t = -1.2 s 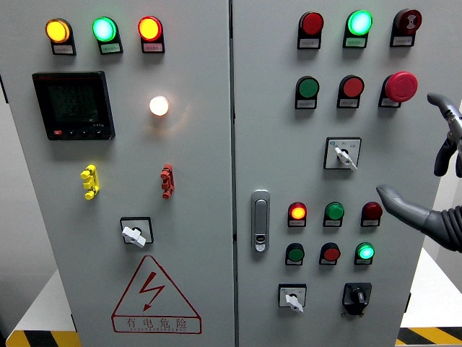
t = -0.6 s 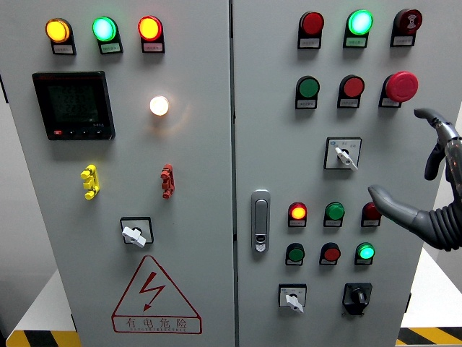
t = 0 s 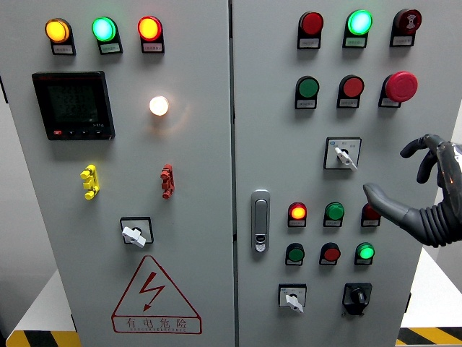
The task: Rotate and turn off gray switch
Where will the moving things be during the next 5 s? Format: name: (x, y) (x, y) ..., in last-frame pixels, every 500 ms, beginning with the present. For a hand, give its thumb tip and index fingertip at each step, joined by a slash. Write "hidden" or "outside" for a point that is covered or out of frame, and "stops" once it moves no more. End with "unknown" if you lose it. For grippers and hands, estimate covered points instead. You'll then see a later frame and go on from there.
gray robot hand: (365, 186)/(402, 155) (346, 185)/(383, 163) (332, 183)/(369, 164) (325, 179)/(361, 163) (321, 179)/(356, 164) (318, 176)/(353, 164) (320, 170)/(352, 163) (330, 162)/(350, 163) (334, 157)/(350, 162) (338, 154)/(351, 165) (341, 152)/(353, 169)

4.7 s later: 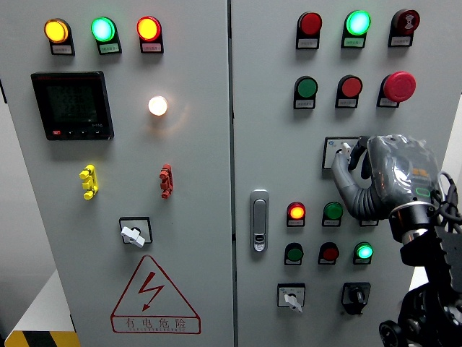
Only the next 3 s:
gray robot hand: (339, 153)/(351, 167) (343, 152)/(355, 170) (327, 162)/(353, 166) (318, 170)/(353, 164) (325, 175)/(363, 165) (336, 180)/(377, 153) (341, 184)/(383, 135)

